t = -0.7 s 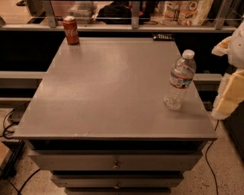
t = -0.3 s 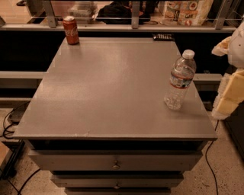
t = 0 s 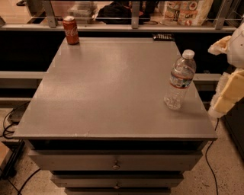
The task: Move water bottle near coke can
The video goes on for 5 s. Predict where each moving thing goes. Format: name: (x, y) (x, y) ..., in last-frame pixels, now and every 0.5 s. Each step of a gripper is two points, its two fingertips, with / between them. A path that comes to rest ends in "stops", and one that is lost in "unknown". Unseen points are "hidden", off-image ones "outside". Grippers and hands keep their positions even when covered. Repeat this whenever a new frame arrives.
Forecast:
clear plastic water bottle: (180, 81) (180, 81) (180, 81) (180, 81) (179, 81) (170, 82) (167, 82) (160, 77) (143, 65) (126, 54) (116, 48)
robot gripper: (212, 114)/(209, 51) (206, 109)/(204, 50) (198, 106)/(199, 51) (188, 101)/(191, 56) (176, 91)/(182, 65) (168, 87)/(173, 66) (165, 87)/(170, 66) (157, 82)/(163, 62) (141, 70)/(147, 51) (123, 58)/(131, 41) (112, 51)/(121, 36)

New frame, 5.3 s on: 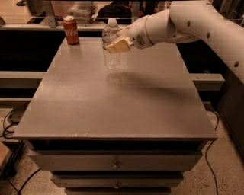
clear plastic water bottle: (112, 45) (108, 40) (102, 34) (96, 30) (91, 27) (88, 27) (84, 28) (84, 29) (82, 29) stops
robot gripper: (107, 49)/(116, 34) (102, 44)/(110, 30) (96, 37)/(104, 24) (90, 34)/(98, 21) (85, 30)/(93, 18) (81, 29)/(89, 17) (78, 29)/(86, 18) (77, 30)/(85, 18) (75, 30)/(83, 19) (74, 31)/(82, 19) (74, 32)/(82, 19)

